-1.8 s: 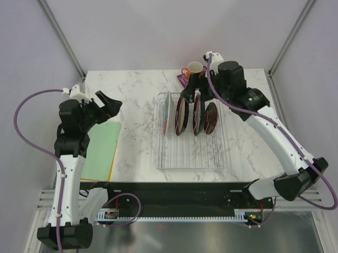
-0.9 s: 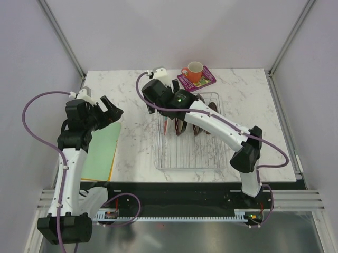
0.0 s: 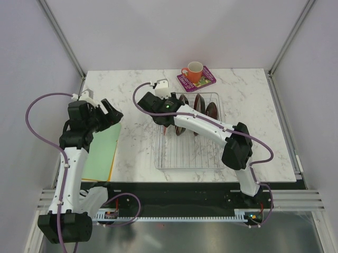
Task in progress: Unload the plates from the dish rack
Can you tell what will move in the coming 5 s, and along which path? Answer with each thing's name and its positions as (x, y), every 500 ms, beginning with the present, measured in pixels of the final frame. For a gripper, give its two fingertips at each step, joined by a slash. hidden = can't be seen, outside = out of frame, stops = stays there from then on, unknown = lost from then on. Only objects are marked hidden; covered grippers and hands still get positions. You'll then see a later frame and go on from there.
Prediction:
red and teal floral plate: (168, 113) (168, 113) (167, 108) (167, 101) (165, 96) (159, 100) (152, 100) (145, 105) (134, 95) (119, 88) (117, 89)
robot's left gripper: (108, 121)/(122, 114) (109, 122)/(122, 115) (110, 126)/(124, 118) (114, 121)/(128, 115) (126, 119)/(135, 113) (131, 111)/(136, 107) (127, 112)/(132, 107) (129, 108)/(131, 106) (127, 105)/(128, 104) (106, 90)/(106, 90) (104, 95)/(105, 94)
robot's right gripper: (165, 111)/(176, 109) (173, 109)/(173, 108) (169, 106)/(169, 105) (174, 94)/(175, 94) (174, 86)/(175, 86) (177, 97)/(178, 97) (166, 92)/(166, 92) (159, 101)/(159, 101) (153, 96)/(162, 98) (172, 71)/(189, 71) (184, 90)/(202, 87)

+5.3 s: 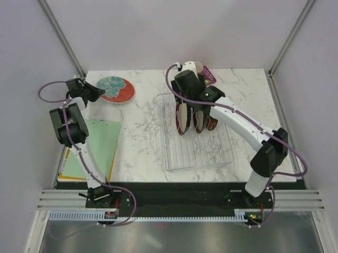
cream plate with dark red rim: (183, 114) (183, 114) (183, 114) (182, 113) (181, 108) (178, 103) (171, 98) (159, 100) (150, 103) stops
robot's left gripper: (104, 91)/(104, 91) (101, 96)/(105, 88) (97, 100)/(104, 89) (92, 96)/(100, 84) (92, 97)/(100, 85) (98, 92)/(107, 80) (115, 98)/(121, 90) (124, 103)/(126, 98) (127, 112)/(131, 106) (132, 109)/(134, 105) (133, 104)/(134, 104)
robot's right gripper: (182, 96)/(199, 91) (181, 103)/(196, 98) (185, 110)/(193, 107) (185, 107)/(187, 106) (186, 102)/(188, 102) (192, 95)/(194, 94) (179, 84)/(182, 84) (171, 96)/(173, 96) (163, 94)/(165, 94) (161, 99)/(163, 99) (160, 99)/(162, 100)

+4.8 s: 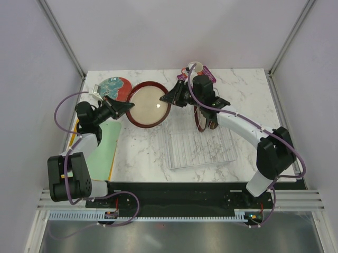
cream plate with dark red rim: (148, 104) (148, 102) (127, 78) (121, 89) (114, 89) (114, 90) (113, 92) stops
cream plate with dark red rim: (202, 111) (202, 111) (202, 111) (202, 111) (202, 111) (202, 111) (202, 111) (200, 111) (197, 106) (188, 102) (174, 107)
robot's left gripper: (133, 104)/(133, 104) (133, 101)/(133, 101) (114, 81)/(115, 81) (109, 91)/(109, 91) (102, 92)/(102, 92) (100, 95)/(104, 84) (97, 99)/(103, 87) (93, 104)/(101, 91) (96, 94)/(107, 82) (126, 102)/(136, 94) (135, 105)/(141, 100)
robot's right gripper: (161, 99)/(163, 99) (158, 94)/(166, 97) (185, 81)/(199, 81) (204, 94)/(220, 92) (204, 102)/(219, 100) (203, 106)/(217, 103) (206, 106)/(213, 103) (206, 104)/(206, 104) (206, 98)/(206, 98) (207, 92)/(207, 92) (187, 103)/(187, 103)

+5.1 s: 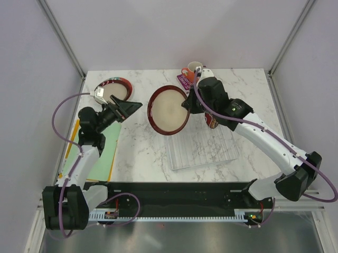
cream plate with dark red rim: (169, 110) (160, 101) (158, 107) (157, 100) (123, 83) (114, 83) (114, 86) (113, 89) (112, 92) stops
robot's left gripper: (136, 107)/(141, 103) (140, 114)/(144, 110) (146, 110)/(146, 109) (145, 99)/(146, 98) (107, 87)/(108, 85) (103, 86)/(104, 84) (104, 92)/(105, 90) (104, 95)/(105, 92) (99, 100)/(104, 87) (96, 100)/(101, 87) (88, 97)/(93, 84)
robot's right gripper: (185, 103)/(185, 103) (178, 97)/(178, 97) (176, 103)/(176, 103) (177, 95)/(190, 96) (207, 83)/(228, 83) (206, 94)/(226, 92) (208, 99)/(227, 97) (212, 106)/(229, 104) (211, 108)/(227, 105) (214, 108)/(223, 107) (218, 107)/(218, 107)

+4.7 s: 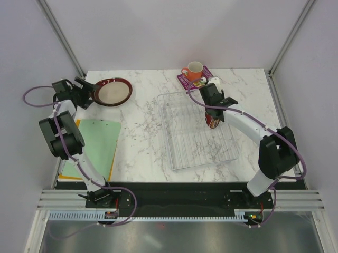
small red flowered plate: (213, 112) (211, 112) (214, 102) (194, 99) (180, 99) (173, 101) (155, 84) (133, 68) (115, 77) (110, 88) (110, 91)
robot's left gripper: (93, 100)/(98, 87) (90, 99)/(95, 85) (100, 98)/(107, 86) (129, 103)/(138, 96) (148, 105)/(153, 100) (160, 104)/(161, 102) (160, 102)/(160, 102) (111, 68)/(111, 68) (104, 84)/(104, 84) (104, 94)/(104, 94) (103, 98)/(105, 93)
robot's right gripper: (214, 109)/(221, 107) (219, 107)/(219, 107) (224, 97)/(224, 97) (212, 90)/(212, 90) (188, 94)/(188, 94) (183, 97)/(183, 97) (179, 98)/(189, 97) (191, 96)/(204, 96) (193, 104)/(206, 103) (192, 105)/(204, 104) (192, 107)/(204, 106)

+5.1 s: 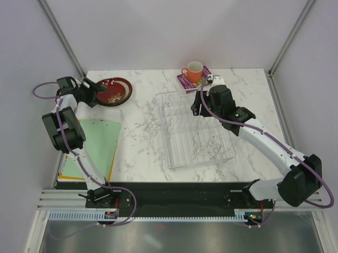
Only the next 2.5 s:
robot's left gripper: (101, 100)/(106, 89) (100, 99)/(106, 87) (89, 96)/(98, 83) (105, 88)/(121, 84) (113, 106)/(131, 108) (118, 106)/(136, 108)
robot's right gripper: (192, 107)/(204, 107) (193, 108)/(205, 108) (193, 108)/(208, 108) (203, 108)/(222, 107) (215, 112)/(235, 110) (227, 112)/(248, 112)

